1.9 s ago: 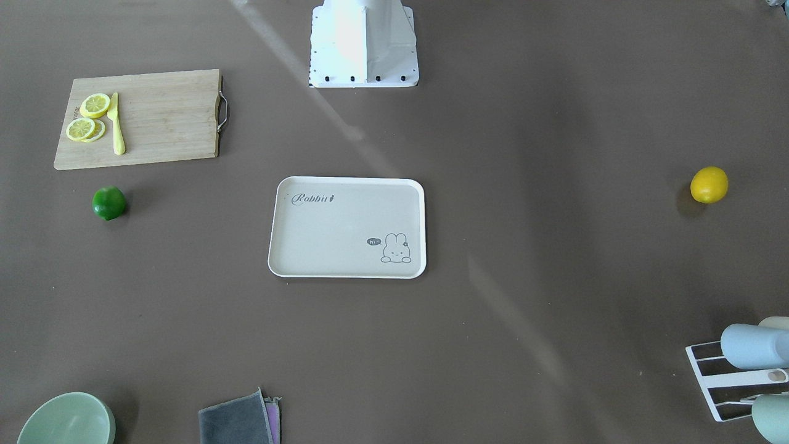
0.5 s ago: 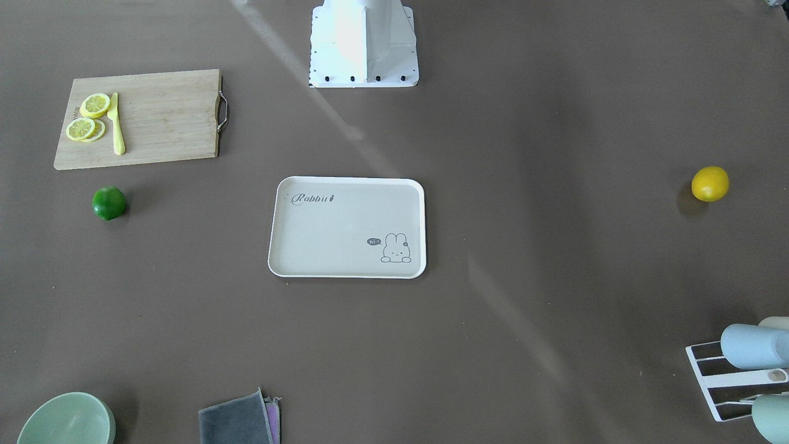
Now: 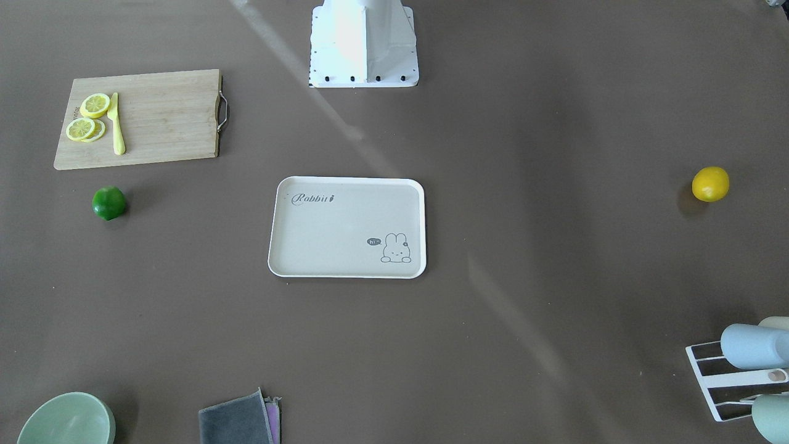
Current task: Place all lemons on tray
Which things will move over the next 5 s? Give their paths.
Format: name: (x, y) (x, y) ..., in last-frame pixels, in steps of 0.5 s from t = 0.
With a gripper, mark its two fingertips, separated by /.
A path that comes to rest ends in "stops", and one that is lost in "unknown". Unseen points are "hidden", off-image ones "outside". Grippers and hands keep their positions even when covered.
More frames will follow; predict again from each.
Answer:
green lime: (110, 203) (110, 203) (110, 203) (110, 203) (110, 203) (110, 203) (110, 203) (108, 204) (107, 205) (110, 204) (126, 197)
robot's left gripper: outside outside outside outside outside/(777, 190) outside/(751, 185) (788, 196)/(744, 182) (783, 196)/(740, 181) (784, 200)/(740, 184) stops
robot's right gripper: outside outside outside outside (46, 209)/outside (105, 210)/(60, 232) (129, 201)/(87, 218) (121, 194)/(79, 208) (119, 193)/(79, 207) (119, 197)/(96, 205) (132, 182)/(109, 192)

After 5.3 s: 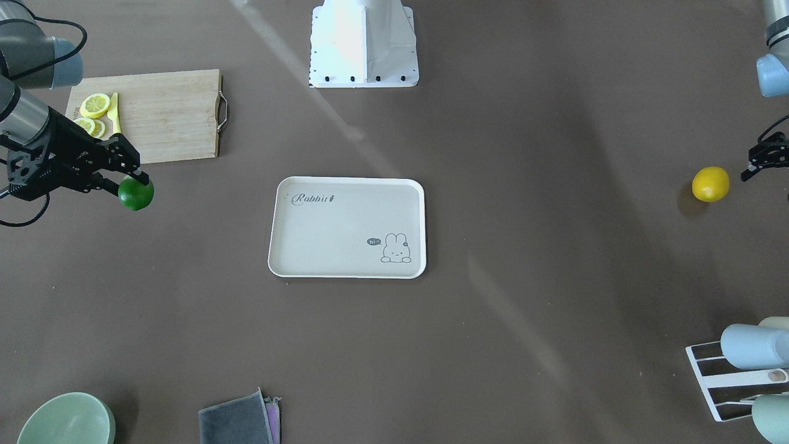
green lime: (136, 192) (175, 195) (206, 196) (224, 195) (242, 193) (261, 189) (281, 186) (292, 185) (297, 194) (300, 209) (303, 223)
yellow lemon: (710, 185) (710, 185) (710, 185) (710, 185) (709, 185) (701, 183) (694, 181) (667, 178) (605, 184) (528, 196) (451, 207)
robot's left gripper: (788, 198)/(745, 179) (783, 191)/(741, 171) (764, 191)/(724, 170) (749, 193)/(711, 171) (739, 194)/(703, 173) (730, 195)/(696, 175) (714, 193)/(690, 177) (686, 186)/(663, 170) (620, 194)/(596, 183) (528, 207)/(501, 199) (466, 213)/(438, 207)
robot's right gripper: (148, 184)/(125, 195) (183, 188)/(160, 199) (223, 188)/(200, 198) (242, 186)/(219, 197) (252, 185)/(228, 196) (268, 184)/(245, 195) (294, 179)/(271, 189) (306, 176)/(283, 186) (316, 193)/(293, 202) (313, 217)/(290, 223) (325, 219)/(283, 230)

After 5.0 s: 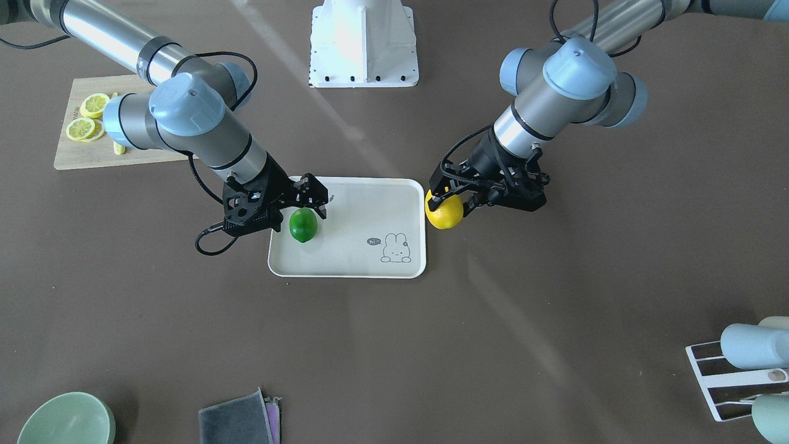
yellow lemon: (444, 208) (406, 221) (393, 229) stops
robot's left gripper: (461, 214)/(432, 209) (413, 224)/(384, 221) (410, 233)/(381, 231) (444, 226)/(400, 219) (537, 238)/(491, 226) (670, 223)/(622, 214) outside/(767, 171) outside outside outside outside
robot's right gripper: (324, 219)/(282, 231) (283, 227)/(238, 242) (182, 244)/(135, 263) (81, 264)/(31, 284) outside outside outside outside outside outside outside

